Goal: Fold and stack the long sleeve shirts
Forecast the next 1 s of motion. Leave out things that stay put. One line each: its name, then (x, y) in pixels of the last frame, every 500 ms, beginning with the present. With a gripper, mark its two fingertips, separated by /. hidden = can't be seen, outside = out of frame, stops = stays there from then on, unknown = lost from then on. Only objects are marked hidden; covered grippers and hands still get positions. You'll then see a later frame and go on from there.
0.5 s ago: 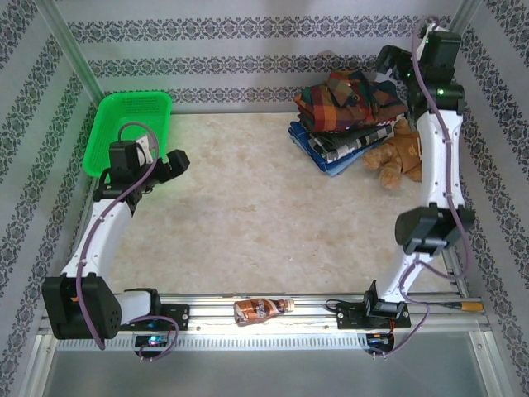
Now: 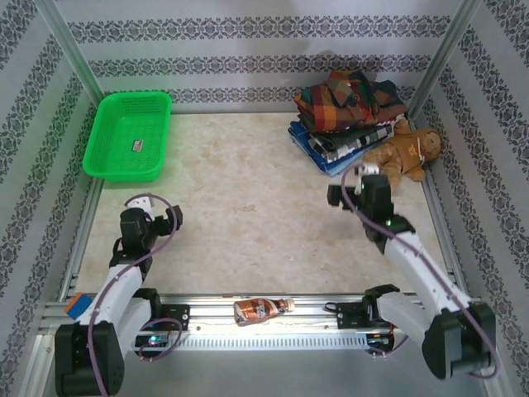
robot's left gripper: (147, 213)/(174, 207) (152, 196)/(179, 193) (159, 183)/(186, 184)
robot's right gripper: (335, 186)/(365, 188) (360, 195)/(389, 203) (347, 180)/(376, 183)

